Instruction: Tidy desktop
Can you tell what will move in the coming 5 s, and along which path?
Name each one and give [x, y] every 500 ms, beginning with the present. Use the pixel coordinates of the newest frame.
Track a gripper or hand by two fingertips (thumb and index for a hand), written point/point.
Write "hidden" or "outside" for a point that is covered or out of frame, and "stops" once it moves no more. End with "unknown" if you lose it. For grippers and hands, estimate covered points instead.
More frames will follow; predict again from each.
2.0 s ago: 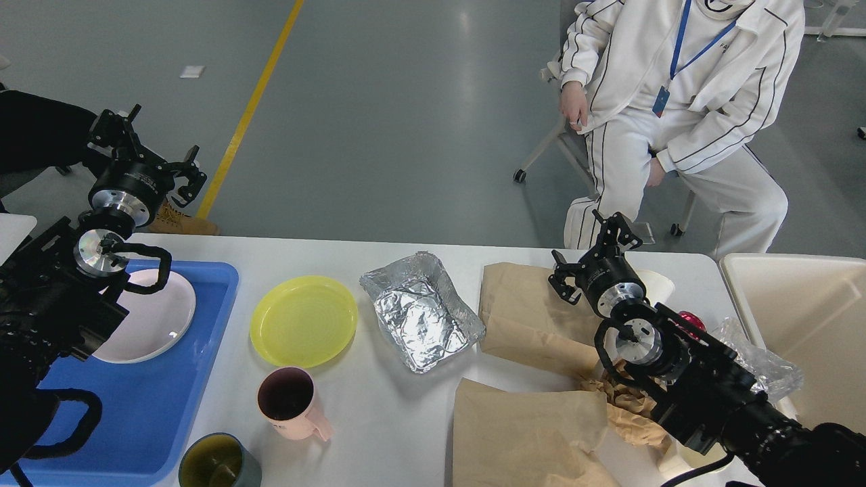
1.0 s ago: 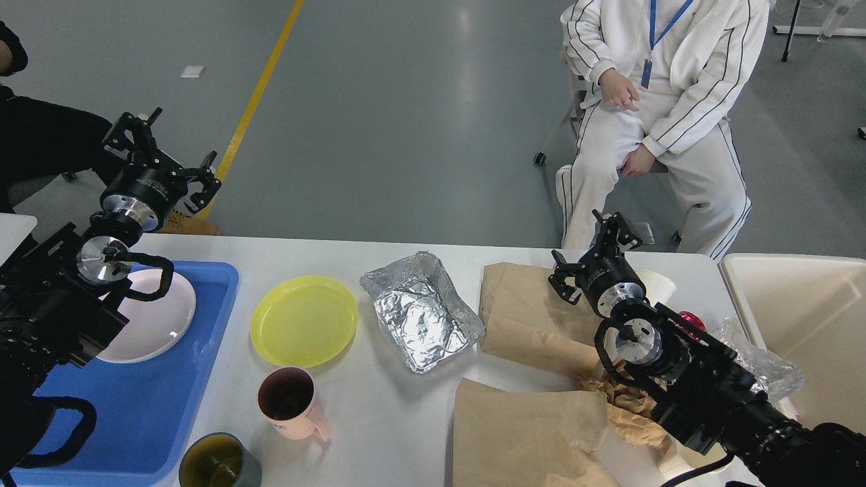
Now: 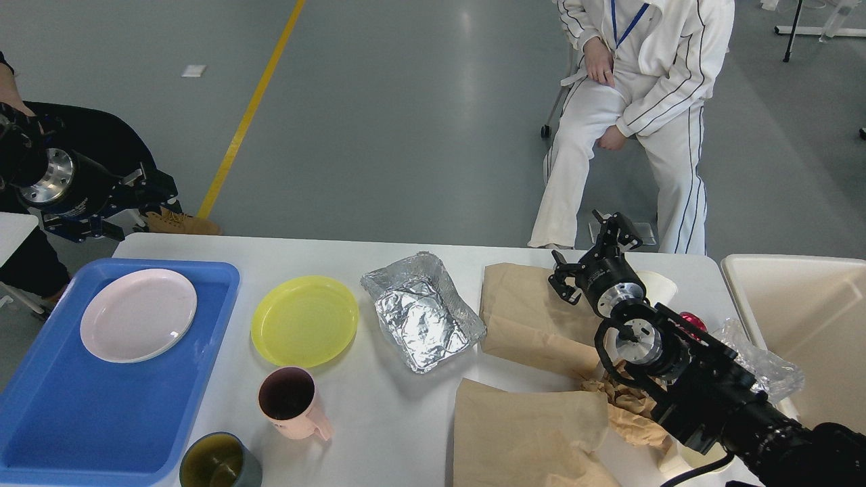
pink mug: [292, 405] [292, 405] [292, 405] [292, 405] [292, 404] [293, 378] [285, 342] [146, 352] [35, 387] [38, 408] [42, 409]
hand on the left: [612, 74]/[609, 85] [608, 65]/[605, 76] [597, 67]/[596, 77] [615, 74]/[612, 85] [628, 73]/[624, 84] [629, 81]/[624, 92] [627, 89]/[621, 100] [624, 78]/[617, 88] [621, 68]/[613, 77] [613, 65]/[604, 73] [617, 70]/[606, 80]
hand on the right: [599, 139]/[601, 150] [587, 137]/[588, 148] [574, 139]/[574, 150] [575, 138]/[575, 149] [604, 134]/[604, 141] [608, 146]/[608, 154] [612, 154]/[612, 164] [602, 149]/[603, 158] [608, 146]/[607, 157] [608, 146]/[606, 156] [604, 156]/[602, 166]
robot's left gripper: [177, 201]/[124, 225] [231, 247]/[170, 242] [272, 337]/[214, 327] [305, 391]/[251, 379] [290, 398]/[260, 391] [267, 405]/[267, 405] [261, 330]/[261, 330] [68, 341]/[68, 341] outside outside [2, 414]/outside

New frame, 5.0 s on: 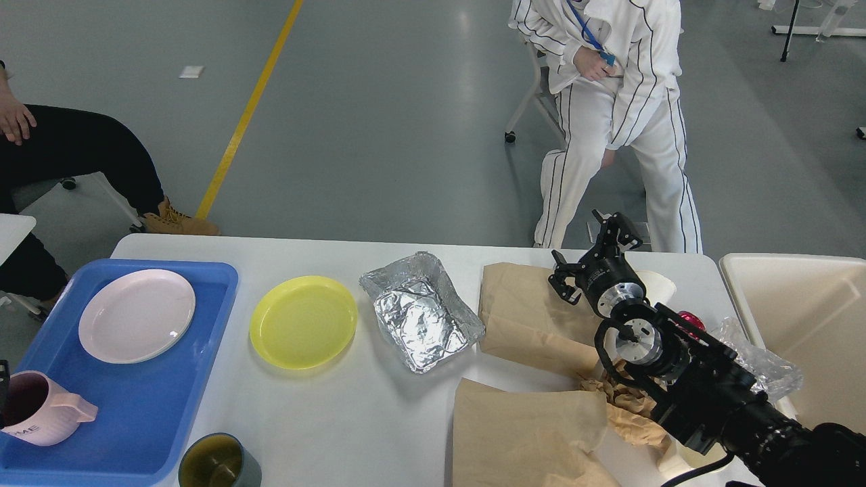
dark green mug: [219, 467] [219, 467] [219, 467] [219, 467] [219, 467] [219, 467] [232, 475] [229, 465] [190, 401] [145, 386] [133, 399]
hand on the left: [617, 70]/[606, 80] [624, 68]/[616, 78] [632, 68]/[623, 80] [623, 68]/[615, 79] [607, 64]/[599, 75] [606, 54]/[595, 68] [603, 51]/[592, 65] [603, 50]/[591, 62] [600, 49]/[589, 61] [597, 52]/[587, 64] [595, 59]/[586, 70]
hand on the right: [604, 157]/[602, 166] [608, 164]/[606, 173] [604, 169]/[603, 180] [612, 157]/[610, 167] [614, 150]/[612, 161] [618, 147]/[618, 158] [615, 141]/[617, 152] stops
robot's left gripper: [3, 415]/outside [29, 369]/outside [147, 281]/[81, 291] [209, 363]/[142, 358] [202, 432]/[138, 425] [232, 456]/[175, 449] outside/[200, 486] outside [171, 401]/[171, 401] [74, 393]/[74, 393] [74, 433]/[72, 434]

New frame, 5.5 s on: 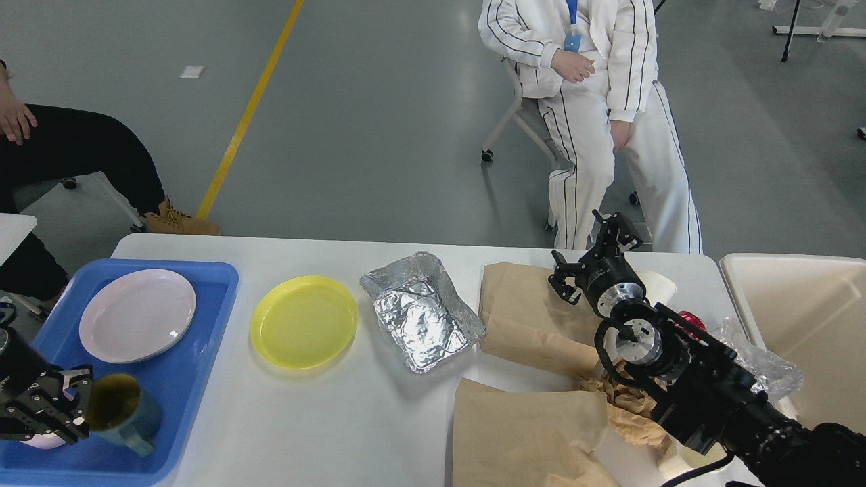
hand on the left: [593, 66]/[586, 77] [589, 51]/[584, 67] [589, 48]/[581, 63] [577, 50]/[567, 65] [570, 50]/[558, 65] [573, 48]/[563, 64] [583, 51]/[572, 68] [583, 53]/[572, 69] [582, 55]/[571, 71] [582, 61]/[572, 74] [575, 59]/[566, 72]
hand on the right: [612, 139]/[614, 152] [605, 141]/[606, 153] [595, 142]/[593, 156] [571, 145]/[572, 158] [563, 146]/[564, 159] [575, 146]/[575, 158] [587, 143]/[588, 154] [587, 143]/[589, 154] [587, 143]/[589, 154] [587, 143]/[589, 154] [580, 143]/[581, 155]
robot's left gripper: [94, 429]/[71, 440] [113, 398]/[52, 428] [125, 273]/[58, 291] [173, 213]/[104, 216] [195, 278]/[136, 287] [217, 269]/[165, 282] [232, 294]/[180, 307] [189, 341]/[128, 346] [212, 326]/[154, 333] [253, 316]/[199, 325] [267, 318]/[216, 329]

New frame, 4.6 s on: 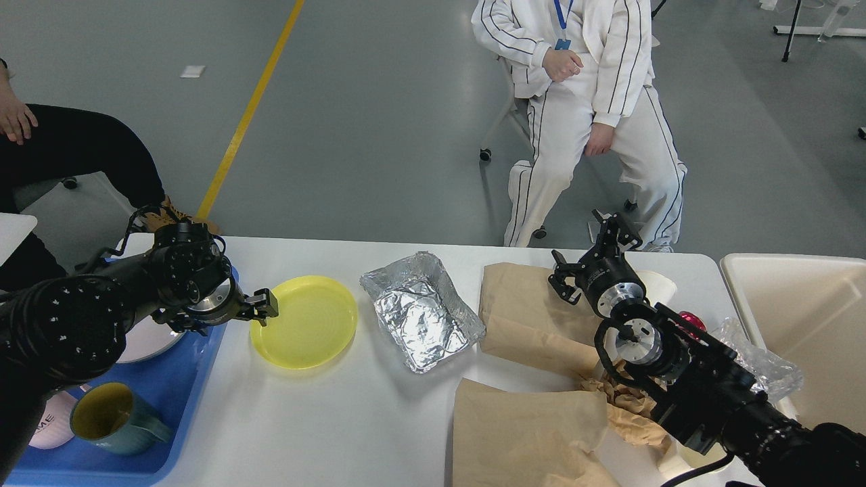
yellow plate: [303, 322] [303, 322] [303, 322] [302, 327] [300, 335] [297, 336] [283, 308] [254, 229] [197, 225] [131, 280] [123, 287]
hand on the left: [582, 62]/[572, 74] [573, 58]/[563, 71] [563, 54]/[554, 68] [537, 55]/[528, 67] [510, 55]/[500, 67] [493, 55]/[484, 66] stops
hand on the right: [587, 143]/[589, 154] [575, 143]/[577, 155] [559, 145]/[560, 157] [533, 142]/[536, 155] [504, 139]/[509, 152] [485, 137]/[491, 150] stops
robot's left gripper: [260, 316]/[207, 325] [269, 318]/[219, 331] [283, 325]/[234, 342] [273, 335]/[245, 345] [257, 347]/[246, 351] [247, 362]/[247, 362] [230, 326]/[230, 326] [198, 234]/[198, 234] [113, 207]/[113, 207] [67, 303]/[67, 303] [59, 312]/[59, 312]

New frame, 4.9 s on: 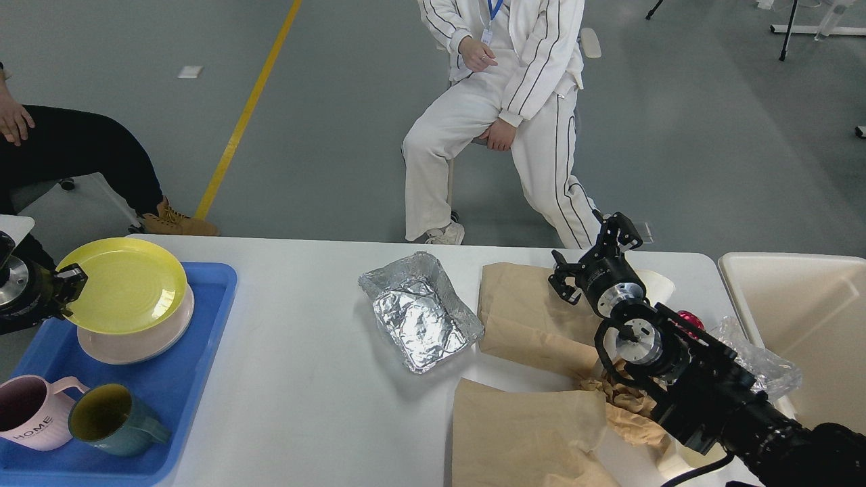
yellow plate: [122, 285] [130, 295] [135, 307] [137, 314] stops
hand on the left: [494, 55]/[484, 66] [495, 55]/[486, 66] [495, 55]/[486, 66] [495, 55]/[486, 66] [496, 55]/[487, 66] [494, 53]/[487, 66] [448, 57]/[432, 78] [414, 53]/[395, 72] [410, 54]/[392, 72] [413, 55]/[395, 74] [417, 57]/[399, 76]
hand on the right: [483, 137]/[489, 149] [487, 137]/[492, 149] [487, 137]/[492, 149] [487, 137]/[492, 149] [487, 137]/[492, 149] [482, 139]/[489, 150] [438, 78]/[425, 100] [410, 53]/[392, 78] [407, 53]/[390, 73] [409, 56]/[393, 76] [412, 61]/[396, 78]
robot's left gripper: [59, 309]/[59, 309] [70, 317]/[68, 318] [77, 324]/[69, 329] [67, 283]/[15, 318] [47, 234]/outside [124, 146]/[91, 172] [129, 169]/[102, 199] [83, 156]/[89, 204] [99, 112]/[115, 162] [113, 105]/[128, 155] [173, 116]/[189, 161]

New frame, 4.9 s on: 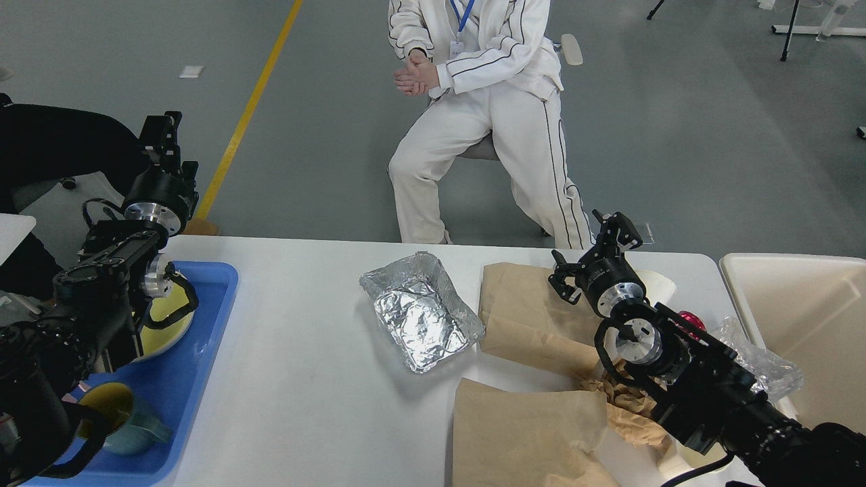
hand on the left: [417, 57]/[398, 76] [421, 57]/[402, 76] [429, 54]/[411, 70] [445, 47]/[427, 63] [460, 41]/[443, 57] [463, 35]/[447, 50] [460, 32]/[443, 47] [464, 32]/[446, 46] [450, 31]/[432, 44] [430, 33]/[413, 47] [394, 37]/[379, 54]
hand on the right: [411, 61]/[395, 78] [415, 61]/[399, 78] [422, 56]/[409, 72] [438, 48]/[423, 64] [454, 41]/[440, 57] [457, 32]/[443, 48] [453, 29]/[439, 46] [457, 27]/[443, 43] [444, 27]/[430, 43] [424, 30]/[410, 46] [387, 37]/[376, 53]
robot's left gripper: [170, 113]/[185, 158] [180, 118]/[196, 162] [195, 147]/[214, 189] stops
robot's right gripper: [592, 211]/[556, 249] [592, 211]/[556, 249] [592, 211]/[556, 249] [592, 211]/[556, 249] [591, 211]/[555, 248] [591, 211]/[555, 248] [611, 182]/[574, 221] [628, 165]/[589, 204] [650, 178]/[611, 216] [651, 142]/[610, 182] [580, 130]/[574, 179]

